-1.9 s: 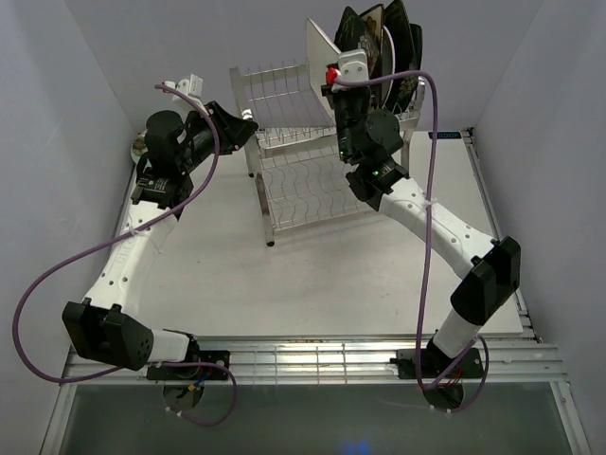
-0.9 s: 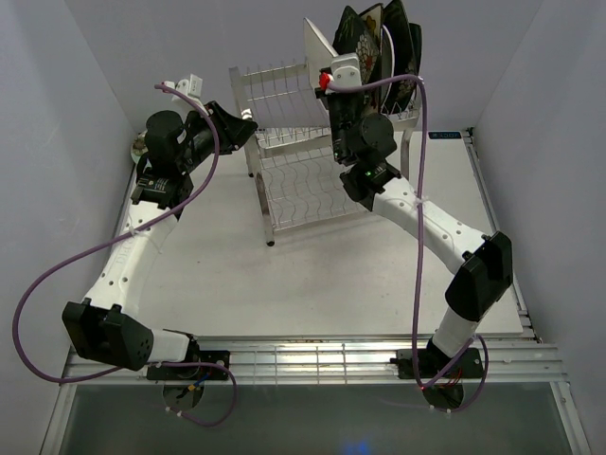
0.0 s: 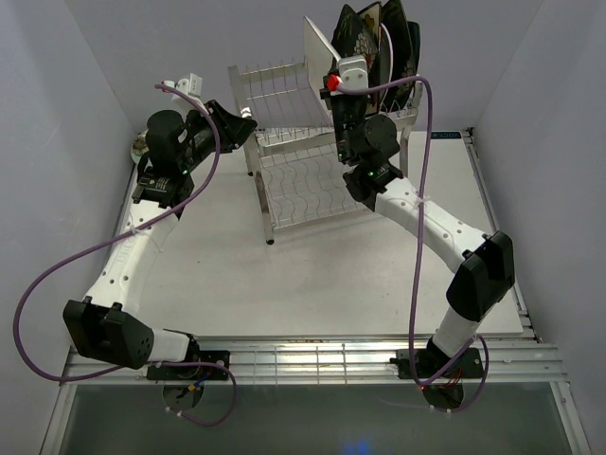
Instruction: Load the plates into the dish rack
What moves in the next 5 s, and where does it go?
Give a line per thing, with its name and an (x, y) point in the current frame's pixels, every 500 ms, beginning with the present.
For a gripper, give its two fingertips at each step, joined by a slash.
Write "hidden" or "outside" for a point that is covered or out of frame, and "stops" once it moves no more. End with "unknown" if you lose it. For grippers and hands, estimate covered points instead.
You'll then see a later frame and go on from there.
metal two-tier dish rack: (320, 143) (320, 143) (320, 143) (319, 138) (320, 131) stops
white square plate: (324, 72) (324, 72) (324, 72) (323, 67) (320, 62) stops
robot's left gripper: (246, 122)/(252, 121) (246, 122)/(252, 121) (247, 122)/(253, 121) (242, 114)/(248, 112) (236, 101)/(242, 99) (232, 98)/(239, 95) (210, 108)/(229, 98) (192, 138)/(212, 125) (183, 152)/(208, 137) (171, 155)/(199, 155) (174, 152)/(196, 162)
robot's right gripper: (337, 56)/(347, 54) (337, 60)/(363, 55) (334, 58)/(374, 50) (351, 67)/(396, 59) (377, 95)/(420, 89) (384, 136)/(423, 130) (390, 153)/(429, 146) (397, 170)/(435, 161) (391, 179)/(428, 169) stops

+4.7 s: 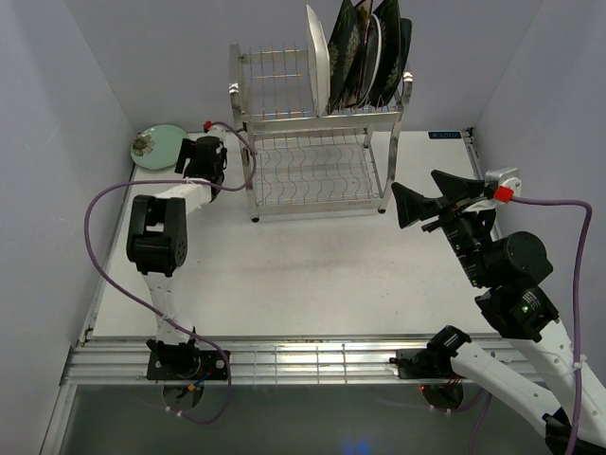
mint green flower plate: (159, 147) (159, 147) (159, 147) (159, 147) (156, 147) (154, 148) (160, 154) (170, 157) (175, 159) (169, 167) (158, 178)
robot's left gripper: (177, 162)/(202, 168) (171, 146)/(193, 156) (165, 155)/(185, 166) (165, 152)/(182, 161) (164, 160)/(169, 162) (165, 159)/(170, 161) (178, 147)/(180, 148) (174, 133)/(176, 134) (179, 129)/(181, 129) (183, 153)/(185, 153) (184, 171)/(185, 171)

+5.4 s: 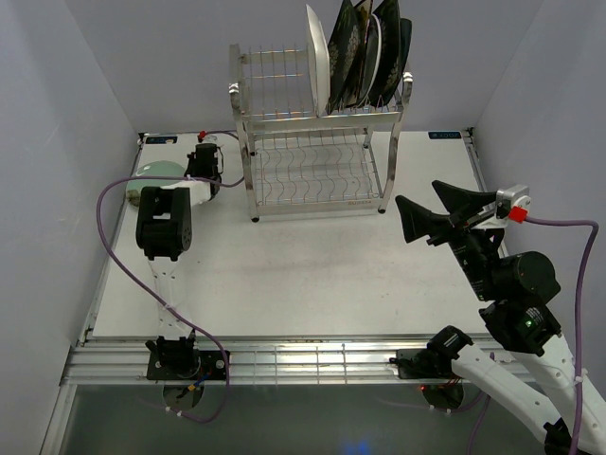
mint green flower plate: (156, 183) (156, 183) (155, 184) (152, 188) (168, 164) (174, 135) (174, 86) (193, 63) (229, 54) (272, 40) (277, 34)
robot's left gripper: (185, 178)/(186, 178) (176, 178)/(188, 181) (179, 183)/(182, 183) (177, 180)/(177, 180) (188, 149)/(188, 149) (182, 110)/(182, 110) (168, 73)/(168, 73) (174, 59)/(174, 59) (202, 49)/(202, 49) (253, 31)/(253, 31) (263, 24)/(263, 24)

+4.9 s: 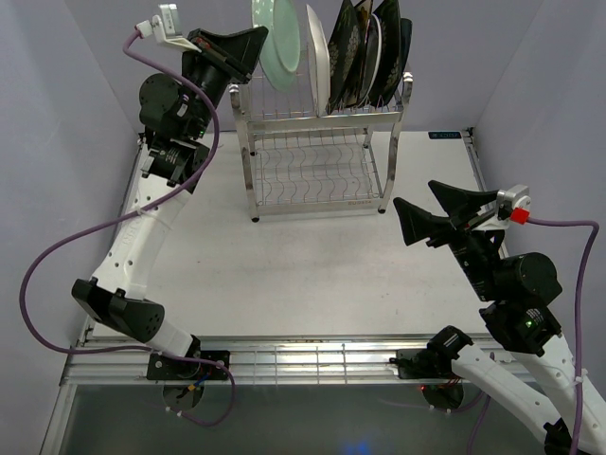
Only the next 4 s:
mint green flower plate: (276, 33) (280, 36) (283, 44) (286, 54) (291, 58) (300, 60) stops
robot's left gripper: (263, 26)/(263, 26) (271, 27)/(271, 27) (273, 31)/(273, 31) (282, 47)/(282, 47) (289, 50)/(289, 50) (308, 58)/(308, 58) (303, 49)/(319, 50) (271, 57)/(296, 56) (218, 137)/(249, 135)

